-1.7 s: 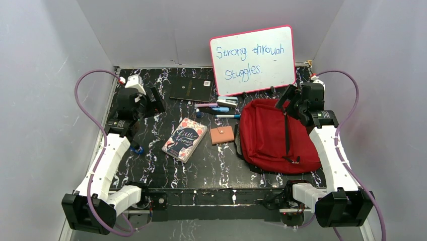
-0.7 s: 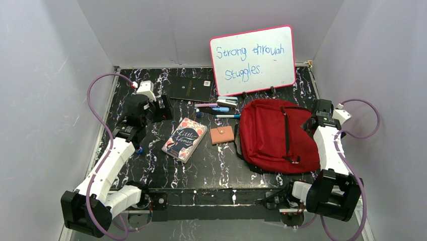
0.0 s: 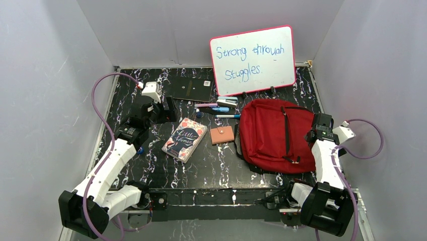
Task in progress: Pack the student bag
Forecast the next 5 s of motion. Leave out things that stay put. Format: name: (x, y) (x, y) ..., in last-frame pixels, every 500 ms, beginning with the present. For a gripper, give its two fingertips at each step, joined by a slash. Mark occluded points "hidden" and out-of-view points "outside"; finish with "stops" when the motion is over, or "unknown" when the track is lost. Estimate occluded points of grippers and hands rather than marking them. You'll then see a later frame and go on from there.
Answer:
red backpack: (280, 136) (280, 136) (280, 135) (283, 132) (297, 115) (297, 99) (260, 91) (198, 84) (213, 72) (223, 96) (224, 123)
white pen with blue cap: (228, 116) (228, 116) (228, 116) (230, 117) (244, 121) (258, 126) hidden hidden (215, 116) hidden hidden
left gripper: (177, 120)/(171, 97) (178, 121)/(172, 98) (178, 121)/(173, 98) (179, 120)/(174, 97) (179, 114)/(174, 90) (178, 114)/(174, 90) (176, 114)/(170, 90) (170, 115)/(163, 91) (165, 109)/(157, 84) (177, 101)/(167, 78) (193, 97)/(182, 76)
right gripper: (305, 138)/(313, 142) (307, 140)/(313, 144) (309, 143)/(313, 146) (314, 138)/(316, 140) (325, 99)/(326, 101) (315, 69)/(316, 72) (257, 56)/(259, 58) (206, 48)/(208, 50) (211, 46)/(212, 48) (222, 67)/(223, 69) (229, 91)/(230, 93)

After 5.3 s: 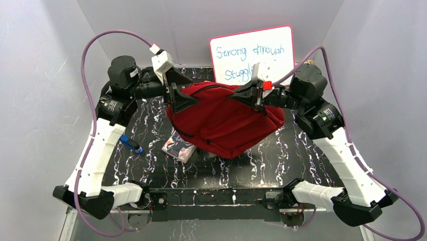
red backpack: (223, 118) (223, 128) (218, 121) (219, 118) (219, 112) (218, 106) stops
left gripper: (199, 102)/(194, 82) (204, 100)/(203, 98) (207, 97)/(206, 95) (209, 94)/(209, 92) stops
right gripper: (229, 96)/(230, 98) (228, 97)/(229, 99) (257, 95)/(271, 88) (268, 115)/(277, 114) (262, 118)/(271, 118) (256, 120)/(264, 123) (259, 111)/(267, 113) (267, 106)/(274, 108) (260, 104)/(266, 106) (252, 104)/(258, 105) (250, 104)/(255, 105)

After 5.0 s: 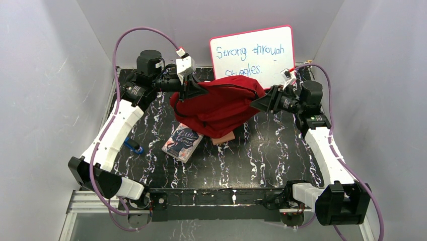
red backpack: (218, 105) (218, 105) (219, 106) (220, 107) (226, 109) stops
left gripper: (208, 93)/(207, 91) (209, 93)/(208, 91) (209, 94)/(209, 92) (210, 96)/(209, 94) (217, 99)/(216, 97) (215, 101)/(215, 99) (215, 102)/(214, 100) (216, 101)/(215, 99) (216, 101)/(216, 99) (218, 103)/(217, 101) (218, 105)/(217, 103)
right gripper: (250, 104)/(255, 105) (250, 101)/(252, 103) (251, 101)/(252, 102) (252, 101)/(252, 102) (241, 99)/(242, 101) (223, 102)/(224, 104) (222, 105)/(224, 107) (238, 109)/(244, 111) (248, 113)/(258, 110) (242, 116)/(253, 99) (238, 117)/(245, 99)

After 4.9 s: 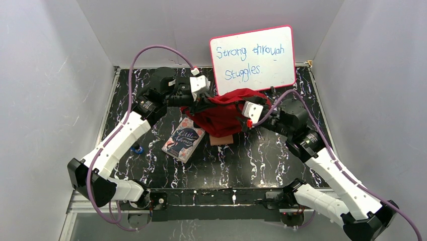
red backpack: (227, 112) (226, 113) (226, 115) (227, 117) (227, 118) (237, 115) (258, 108) (274, 105) (271, 116) (265, 119) (265, 116)
left gripper: (218, 105)/(217, 103) (218, 107)/(217, 105) (215, 111)/(214, 109) (214, 114)/(213, 112) (213, 115)/(213, 113) (219, 94)/(219, 92) (233, 76)/(233, 73) (251, 70)/(252, 65) (254, 80)/(258, 70) (231, 107)/(229, 94) (221, 116)/(214, 100)
right gripper: (238, 118)/(245, 99) (238, 113)/(247, 99) (237, 116)/(248, 99) (236, 118)/(246, 101) (235, 120)/(238, 114) (249, 105)/(251, 101) (267, 86)/(269, 83) (274, 81)/(276, 79) (265, 99)/(267, 97) (257, 111)/(259, 109) (252, 104)/(254, 102)

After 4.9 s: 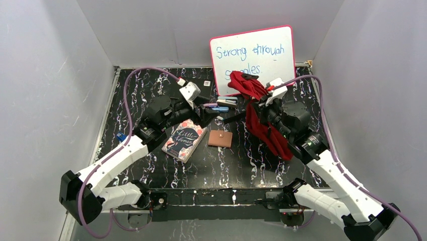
left gripper: (220, 115)/(211, 99) (233, 118)/(232, 105) (241, 121)/(239, 106) (247, 123)/(244, 107) (249, 120)/(246, 109) (248, 112)/(247, 109) (242, 104)/(241, 101) (233, 92)/(232, 90) (232, 86)/(230, 84) (236, 83)/(235, 81) (241, 81)/(239, 79)
right gripper: (253, 104)/(255, 102) (249, 108)/(251, 106) (248, 109)/(250, 107) (248, 111)/(250, 109) (248, 111)/(250, 109) (251, 111)/(253, 109) (259, 110)/(261, 108) (266, 113)/(268, 111) (269, 116)/(278, 107) (262, 106)/(274, 95) (252, 91)/(263, 82)

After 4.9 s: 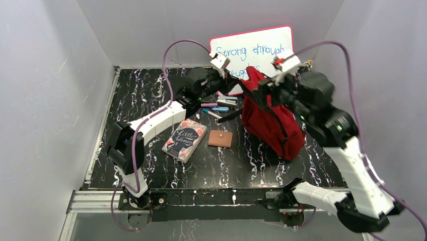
red backpack: (272, 118) (272, 119) (272, 120) (271, 120) (270, 119) (264, 117) (261, 118) stops
left gripper: (240, 81)/(239, 79) (242, 81)/(240, 79) (243, 81)/(242, 79) (244, 82)/(242, 80) (242, 83)/(241, 81) (234, 92)/(233, 90) (233, 97)/(232, 95) (234, 95)/(233, 93) stops
right gripper: (254, 93)/(266, 84) (248, 86)/(258, 78) (243, 81)/(252, 74) (248, 85)/(254, 80) (256, 90)/(259, 87) (263, 92)/(265, 89) (266, 90)/(268, 87) (259, 94)/(274, 80) (247, 97)/(268, 70) (241, 97)/(258, 75) (240, 96)/(250, 84)

